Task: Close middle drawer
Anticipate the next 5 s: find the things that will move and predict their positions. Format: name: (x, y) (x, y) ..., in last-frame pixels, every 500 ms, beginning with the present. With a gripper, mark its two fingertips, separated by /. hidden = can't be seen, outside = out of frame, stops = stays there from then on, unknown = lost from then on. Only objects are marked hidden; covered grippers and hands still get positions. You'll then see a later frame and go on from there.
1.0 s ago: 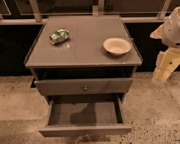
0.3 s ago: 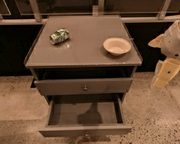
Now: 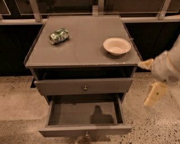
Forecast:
robot gripper: (138, 65)/(146, 107) (124, 94)/(127, 132) (119, 106)/(117, 137) (117, 112)/(112, 134) (115, 116)/(112, 130) (113, 120)/(113, 126) (112, 125)/(113, 128) (110, 126)/(111, 128) (107, 124)/(108, 127) (106, 117)/(107, 120) (108, 119)/(109, 121)

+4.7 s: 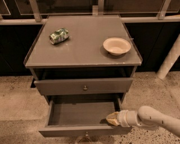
gray wooden drawer with knob: (85, 115) (85, 115) (85, 115) (85, 115) (85, 115) (85, 110) (85, 104) (85, 99) (85, 96) (85, 92) (85, 91)
robot gripper: (106, 117)/(107, 120) (109, 119)/(110, 122) (111, 123)/(112, 126) (110, 129)/(111, 131) (109, 132)/(110, 135) (107, 128)/(107, 131) (106, 123)/(106, 126) (105, 117)/(106, 119) (105, 110)/(106, 112) (106, 105)/(107, 107) (106, 104)/(107, 106)

